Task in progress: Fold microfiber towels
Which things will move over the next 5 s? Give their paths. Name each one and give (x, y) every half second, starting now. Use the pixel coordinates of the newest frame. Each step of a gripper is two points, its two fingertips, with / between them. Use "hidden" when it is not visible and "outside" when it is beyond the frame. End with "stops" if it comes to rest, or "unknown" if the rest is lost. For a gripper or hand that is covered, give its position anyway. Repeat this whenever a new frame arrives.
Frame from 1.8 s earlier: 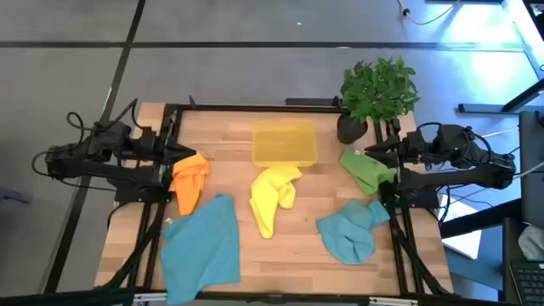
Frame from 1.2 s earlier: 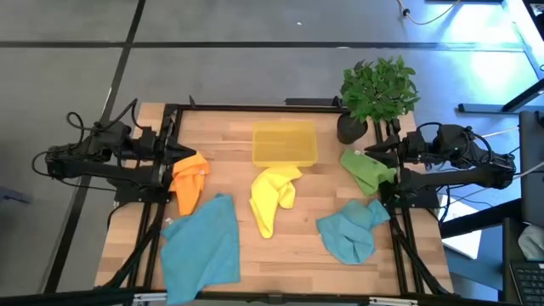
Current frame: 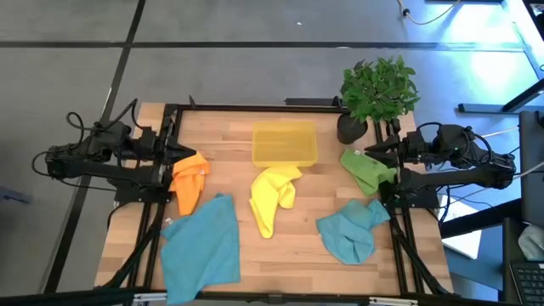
robot's right gripper: (364, 154)/(364, 150) (364, 154)/(364, 150) (365, 153)/(364, 150) (363, 145)/(363, 142) (335, 158)/(335, 149) (317, 175)/(317, 164) (307, 187)/(308, 177) (305, 189)/(306, 178) (304, 183)/(304, 172) (301, 181)/(301, 173) (301, 178)/(301, 176)

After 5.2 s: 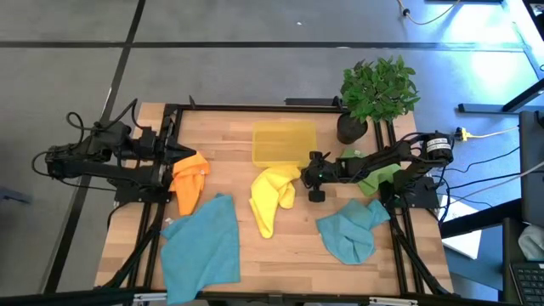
yellow microfiber towel: (273, 196) (273, 196) (273, 196) (273, 196) (273, 196) (273, 196) (273, 196) (272, 196) (272, 196) (272, 196) (284, 199)
robot's left gripper: (198, 152)/(198, 152) (198, 152)/(198, 152) (207, 148)/(207, 148) (257, 199)/(257, 200) (267, 215)/(265, 224) (269, 228)/(268, 236) (270, 234)/(268, 242) (267, 232)/(265, 243) (267, 233)/(266, 239) (264, 230)/(264, 230) (255, 209)/(255, 209)
robot's right gripper: (301, 177)/(301, 177) (301, 178)/(301, 178) (301, 178)/(301, 178) (301, 178)/(301, 178) (301, 178)/(301, 178) (300, 178)/(300, 178) (300, 179)/(300, 179) (297, 179)/(297, 179) (299, 181)/(299, 180) (304, 177)/(304, 176) (310, 167)/(310, 166)

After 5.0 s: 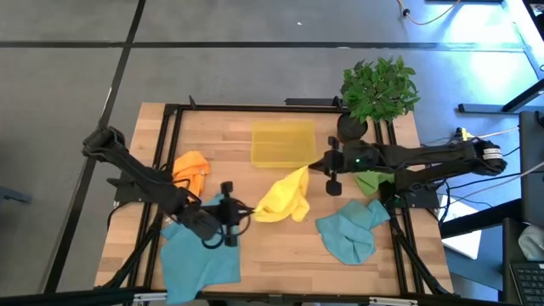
yellow microfiber towel: (284, 199) (279, 187) (279, 184) (277, 210) (279, 217) (275, 208) (272, 201) (272, 204) (273, 206) stops
robot's left gripper: (255, 209)/(255, 209) (240, 179)/(240, 179) (244, 196)/(244, 196) (245, 222)/(245, 222) (241, 190)/(241, 190) (235, 185)/(235, 185) (234, 203)/(234, 203) (235, 224)/(235, 224) (237, 237)/(237, 237) stops
robot's right gripper: (310, 167)/(310, 166) (317, 158)/(317, 157) (319, 167)/(319, 166) (325, 192)/(325, 192) (326, 166)/(326, 166) (312, 170)/(312, 170) (318, 176)/(318, 176) (322, 189)/(322, 189) (320, 197)/(320, 197) (321, 202)/(321, 202) (322, 208)/(322, 206)

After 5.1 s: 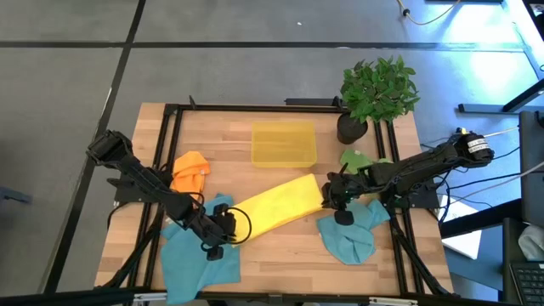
robot's left gripper: (235, 237)/(235, 241) (237, 233)/(237, 239) (242, 221)/(241, 227) (238, 215)/(237, 220) (235, 211)/(235, 216) (240, 224)/(240, 224) (239, 222)/(239, 222) (238, 225)/(238, 225) (237, 231)/(237, 231) (241, 234)/(241, 234) (244, 236)/(244, 236)
robot's right gripper: (322, 208)/(322, 205) (320, 210)/(319, 204) (310, 205)/(308, 199) (304, 202)/(302, 196) (302, 207)/(301, 201) (304, 209)/(304, 206) (307, 208)/(307, 208) (309, 208)/(309, 208) (311, 200)/(311, 200) (310, 195)/(310, 195) (311, 190)/(311, 190)

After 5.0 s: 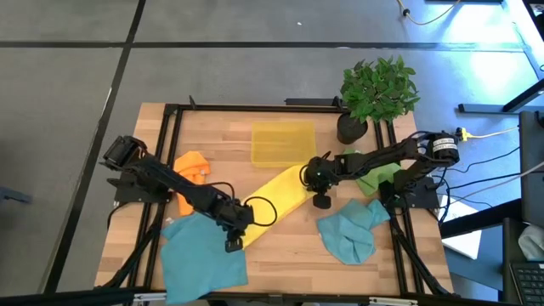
robot's left gripper: (244, 236)/(244, 236) (248, 234)/(248, 234) (244, 226)/(244, 226) (245, 219)/(245, 219) (244, 215)/(244, 215) (247, 202)/(247, 202) (248, 201)/(248, 201) (248, 199)/(248, 199) (248, 198)/(248, 198) (248, 198)/(248, 198) (247, 204)/(247, 204)
robot's right gripper: (311, 190)/(311, 190) (312, 190)/(312, 190) (311, 189)/(311, 189) (312, 192)/(312, 188) (306, 195)/(305, 187) (286, 216)/(283, 207) (269, 238)/(262, 224) (259, 251)/(252, 237) (252, 243)/(249, 232) (252, 235)/(252, 235) (257, 239)/(257, 239)

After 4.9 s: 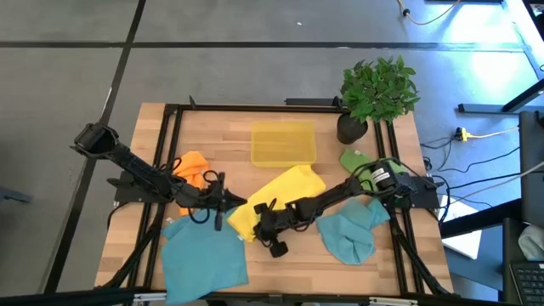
robot's left gripper: (247, 203)/(247, 203) (247, 201)/(247, 206) (249, 205)/(248, 214) (251, 219)/(249, 232) (241, 219)/(237, 230) (244, 216)/(240, 225) (247, 219)/(242, 228) (247, 223)/(242, 232) (248, 223)/(244, 231) (246, 225)/(244, 229) (245, 226)/(244, 226)
robot's right gripper: (256, 238)/(256, 238) (262, 238)/(262, 237) (269, 228)/(269, 228) (268, 222)/(268, 221) (268, 220)/(268, 220) (266, 215)/(266, 215) stops

